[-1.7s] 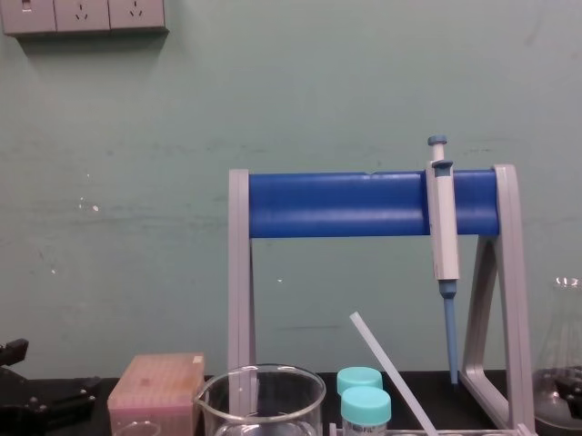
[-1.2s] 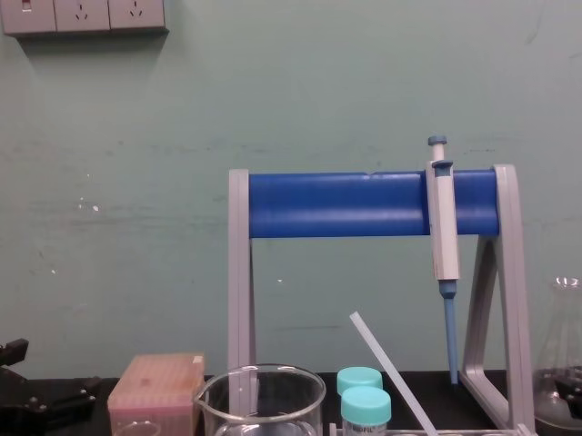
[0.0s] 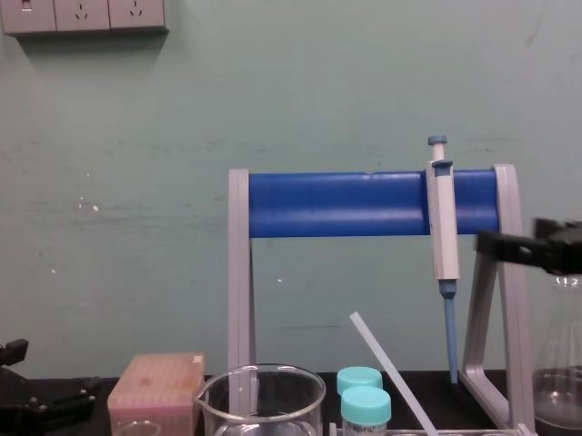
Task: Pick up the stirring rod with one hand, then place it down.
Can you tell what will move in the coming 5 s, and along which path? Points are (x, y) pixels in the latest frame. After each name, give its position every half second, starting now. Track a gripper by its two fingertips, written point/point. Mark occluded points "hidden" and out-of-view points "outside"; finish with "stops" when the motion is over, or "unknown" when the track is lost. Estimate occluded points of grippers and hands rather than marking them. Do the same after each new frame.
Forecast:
white stirring rod: (425, 421) (425, 421) (425, 421) (425, 421) (425, 421) (425, 421) (426, 412) (430, 368) (448, 258) (479, 159) (484, 152)
right gripper: (484, 243)/(541, 229) (406, 291)/(456, 268) (327, 340)/(370, 308) (333, 350)/(370, 321) (338, 360)/(371, 334) (345, 366)/(370, 346) (359, 349)/(368, 339) (376, 290)/(384, 282) (413, 168)/(420, 163) (457, 66)/(464, 61) (463, 59)/(470, 54)

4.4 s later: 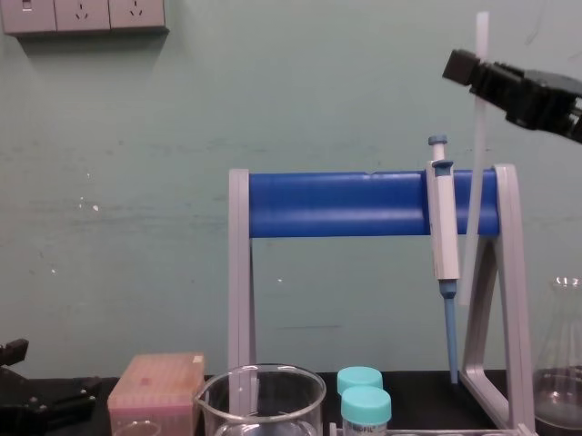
white stirring rod: (477, 160) (483, 153) (487, 150) (488, 152) (487, 155) (485, 157) (487, 158) (484, 187) (475, 265) (463, 330) (453, 368)
right gripper: (456, 67)/(463, 63) (462, 60)/(469, 56) (466, 57)/(473, 52) (467, 59)/(474, 55) (466, 62)/(473, 58) (463, 66)/(470, 61) (464, 66)/(470, 61) (458, 94)/(465, 89) (443, 175)/(450, 170) (426, 244)/(433, 239) (413, 285)/(420, 278)

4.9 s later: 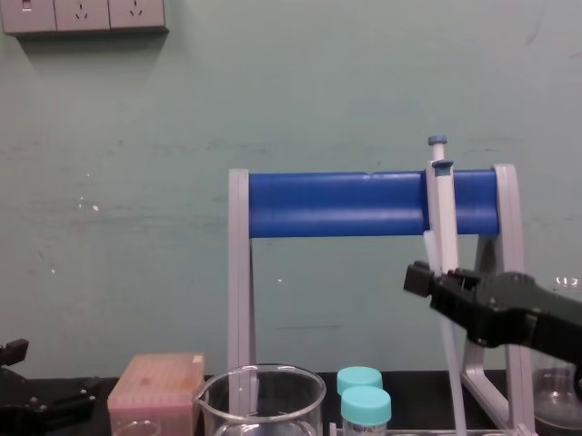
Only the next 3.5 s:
white stirring rod: (453, 364) (451, 383) (450, 401) (438, 411) (431, 419) stops
right gripper: (414, 281)/(421, 274) (411, 301)/(418, 294) (408, 320)/(415, 313) (395, 327)/(418, 311) (393, 321)/(432, 299) (433, 320)/(471, 300) (514, 347)/(532, 335) (578, 368)/(580, 363)

